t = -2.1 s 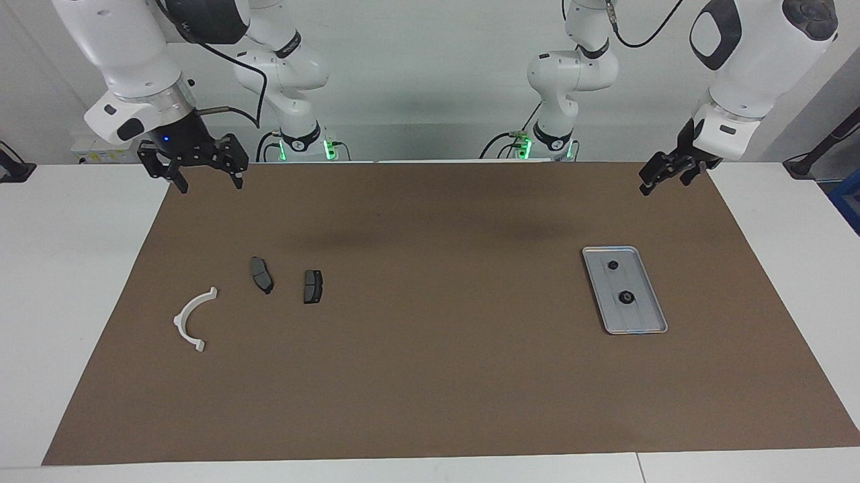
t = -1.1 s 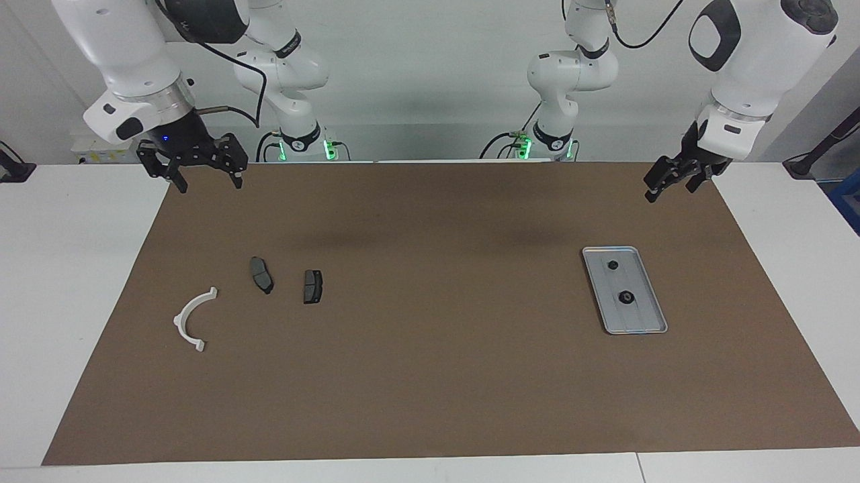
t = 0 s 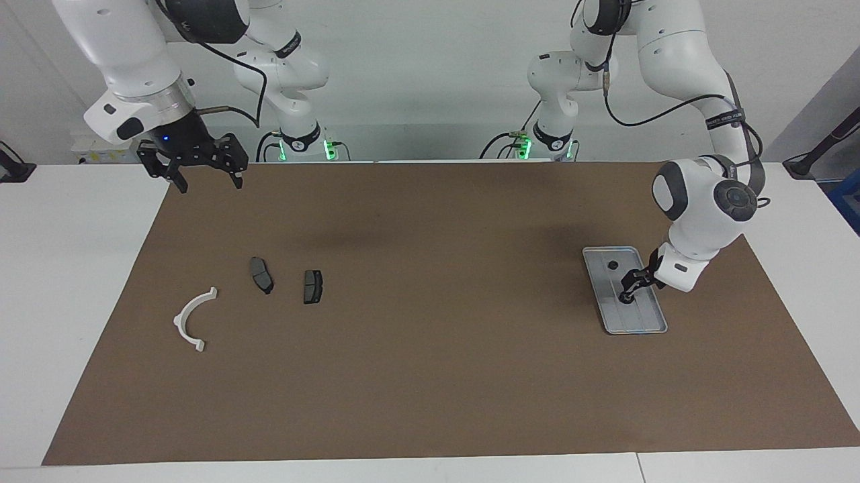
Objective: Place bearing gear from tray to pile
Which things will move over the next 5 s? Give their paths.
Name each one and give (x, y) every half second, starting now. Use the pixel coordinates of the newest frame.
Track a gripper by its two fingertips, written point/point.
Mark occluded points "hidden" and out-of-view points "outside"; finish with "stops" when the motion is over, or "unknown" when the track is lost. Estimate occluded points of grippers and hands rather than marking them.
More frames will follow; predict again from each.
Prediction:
larger black bearing gear: (626, 297) (626, 297) (626, 297) (626, 297) (591, 292) (502, 282) (468, 283) stops
robot's left gripper: (630, 293)/(660, 285) (621, 297)/(648, 290) (618, 299)/(641, 293) (620, 299)/(635, 295) (615, 298)/(626, 294) (496, 285)/(507, 278) (466, 288)/(476, 281) (467, 289)/(477, 282) (462, 290)/(480, 278) (523, 280)/(552, 264) (611, 270)/(643, 263)
robot's right gripper: (187, 189)/(238, 185) (187, 189)/(238, 185) (187, 189)/(238, 185) (187, 189)/(238, 185) (187, 189)/(238, 185) (187, 189)/(238, 185) (188, 189)/(238, 186) (190, 188)/(240, 186) (198, 187)/(248, 186) (231, 188)/(278, 190) (326, 204)/(366, 214)

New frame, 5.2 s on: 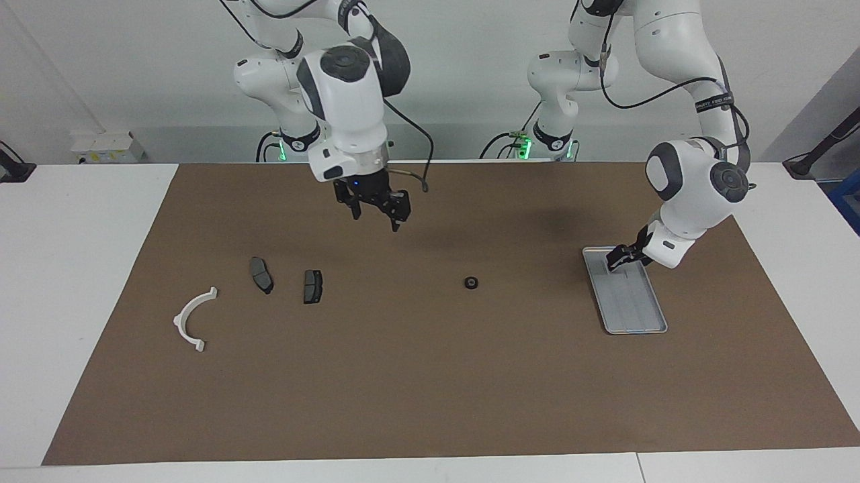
larger black bearing gear: (470, 283) (470, 283) (470, 283) (470, 283) (470, 283) (470, 283) (467, 283) (442, 282) (417, 281) (367, 290) (272, 319)
smaller black bearing gear: (613, 264) (613, 264) (613, 264) (613, 264) (613, 264) (613, 264) (623, 258) (616, 260) (609, 262) (580, 267) (504, 280)
robot's left gripper: (613, 268)/(644, 263) (604, 268)/(630, 263) (603, 264)/(627, 259) (605, 268)/(627, 263) (605, 267)/(624, 263) (609, 264)/(617, 262) (620, 259)/(628, 257) (615, 262)/(623, 258) (614, 263)/(621, 259) (588, 268)/(595, 264) (502, 286)/(509, 281)
robot's right gripper: (358, 217)/(394, 228) (433, 247)/(467, 260) (451, 270)/(483, 285) (452, 273)/(484, 288) (459, 272)/(488, 285) (461, 276)/(487, 287) (463, 278)/(483, 287) (465, 283)/(477, 288) (448, 289)/(460, 295) (348, 278)/(365, 280) (266, 323)/(283, 320)

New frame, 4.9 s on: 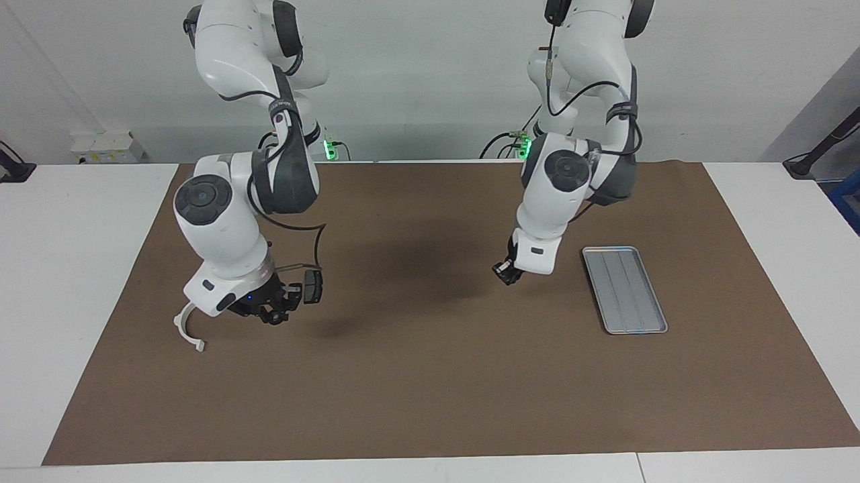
larger black bearing gear: (273, 317) (267, 343) (259, 362) stops
smaller black bearing gear: (507, 279) (478, 290) stops
robot's left gripper: (509, 283)/(517, 278) (480, 295)/(487, 291) (475, 295)/(482, 291) (474, 295)/(481, 291) (475, 301)/(496, 286) (586, 260)/(611, 239) (653, 207)/(683, 192) (653, 204)/(685, 191) (657, 197)/(691, 187) (666, 192)/(701, 183) (658, 189)/(695, 181)
robot's right gripper: (268, 318)/(285, 316) (255, 355)/(270, 351) (251, 366)/(267, 362) (247, 360)/(281, 353) (288, 311)/(331, 306) (376, 270)/(416, 278) (442, 262)/(476, 276) (455, 277)/(489, 290) (457, 284)/(489, 297) (461, 288)/(484, 297) (469, 292)/(478, 296)

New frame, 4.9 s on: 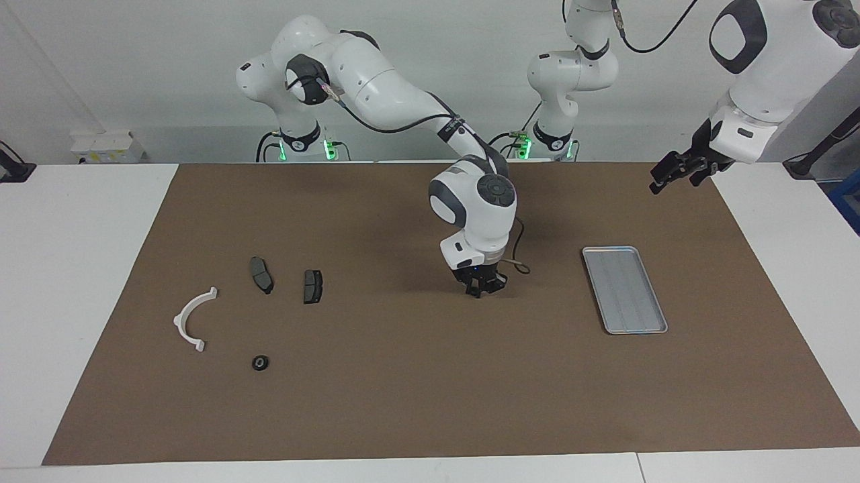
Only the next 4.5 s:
smaller black bearing gear: (477, 291) (461, 296) (355, 306) (304, 332) (300, 351) stops
robot's right gripper: (469, 292)/(478, 296) (455, 297)/(463, 301) (348, 307)/(359, 308) (290, 341)/(301, 341) (296, 355)/(306, 354) (291, 356)/(312, 354) (266, 349)/(308, 347) (227, 324)/(274, 321) (193, 243)/(245, 241) (178, 175)/(230, 172)

